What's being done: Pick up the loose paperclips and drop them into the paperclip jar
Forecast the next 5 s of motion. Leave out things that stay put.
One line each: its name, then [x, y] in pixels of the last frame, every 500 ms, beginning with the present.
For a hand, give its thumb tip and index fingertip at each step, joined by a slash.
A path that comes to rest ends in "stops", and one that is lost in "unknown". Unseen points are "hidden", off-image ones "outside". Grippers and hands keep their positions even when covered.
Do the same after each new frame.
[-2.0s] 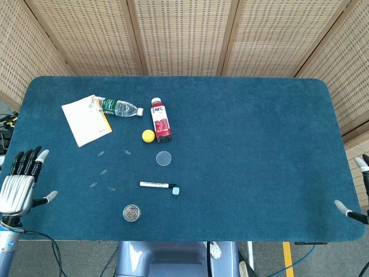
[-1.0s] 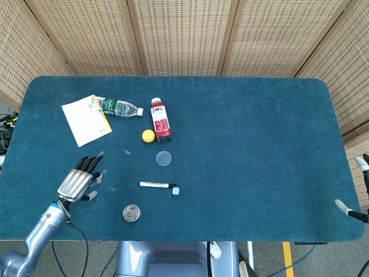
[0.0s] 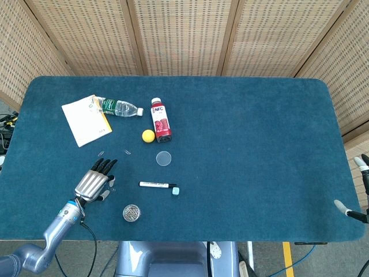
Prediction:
silver paperclip: [112, 189] [112, 189] [111, 190] [112, 192] [115, 194] [125, 213] [131, 213] stops
left robot hand: [108, 191]/[111, 186] [110, 190]/[112, 186] [110, 190]/[111, 189] [111, 190]/[111, 189] [113, 192]/[113, 191] [123, 214]/[126, 210] [126, 212]/[135, 200] [110, 195]/[120, 184] [78, 176]/[87, 173] [77, 178]/[85, 177] [83, 181]/[91, 180]

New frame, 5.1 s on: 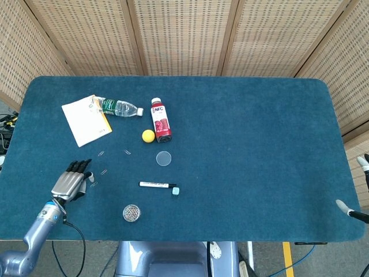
silver paperclip: [93, 185] [94, 186] [95, 187] [95, 187] [95, 187] [95, 187] [96, 188] [96, 188] [96, 187] [101, 188] [118, 203]
left robot hand: [85, 182]/[92, 181] [89, 184]/[96, 184] [91, 187]/[97, 186] [89, 187]/[92, 180] [90, 189]/[92, 183] [92, 188]/[93, 184] [94, 189]/[95, 185] [96, 188]/[97, 185] [96, 188]/[97, 186] [101, 188]/[101, 186] [117, 202]/[117, 200]

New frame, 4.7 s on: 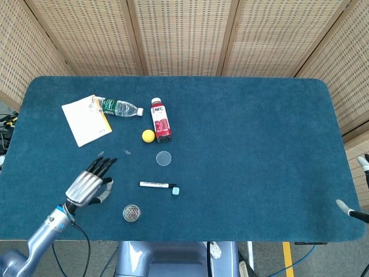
silver paperclip: [110, 192] [123, 210] [130, 215] stops
left robot hand: [109, 192]/[109, 189] [122, 209]/[123, 208] [128, 214]/[129, 212] [125, 209]/[137, 195] [107, 186]/[116, 180] [93, 167]/[100, 168] [96, 166]/[102, 167] [101, 167]/[106, 169] [103, 172]/[108, 174] [98, 168]/[104, 170] [99, 170]/[105, 173]

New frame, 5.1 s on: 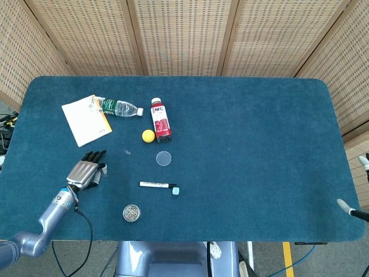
silver paperclip: [104, 174] [103, 175] [103, 175] [103, 175] [103, 175] [104, 175] [103, 176] [102, 177] [110, 181] [123, 213] [131, 213]
left robot hand: [100, 171]/[105, 174] [98, 171]/[103, 168] [101, 175]/[105, 169] [101, 176]/[104, 170] [100, 176]/[103, 170] [101, 177]/[104, 171] [101, 177]/[103, 174] [101, 178]/[101, 176] [109, 181]/[110, 179] [122, 213]/[123, 211] [124, 214]/[137, 201]

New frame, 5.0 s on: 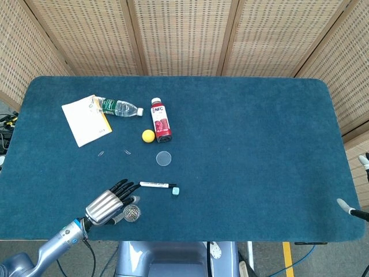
left robot hand: [124, 214]/[137, 201] [122, 203]/[136, 190] [91, 164]/[103, 157] [83, 151]/[93, 145] [92, 153]/[102, 149] [94, 156]/[104, 151] [93, 161]/[102, 155] [92, 160]/[99, 151] [92, 158]/[95, 152] [96, 158]/[99, 151] [99, 158]/[103, 151]

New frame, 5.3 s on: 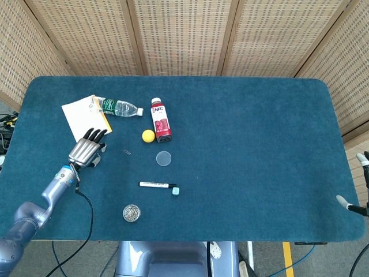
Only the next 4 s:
silver paperclip: [99, 155] [99, 156] [99, 154] [109, 176] [120, 202] [127, 216] [130, 216] stops
left robot hand: [100, 158]/[103, 152] [99, 158]/[101, 155] [99, 155]/[99, 152] [109, 176]/[109, 174] [119, 202]/[120, 200] [125, 216]/[127, 214] [128, 215]/[133, 212] [122, 210]/[134, 193] [112, 204]/[129, 171]

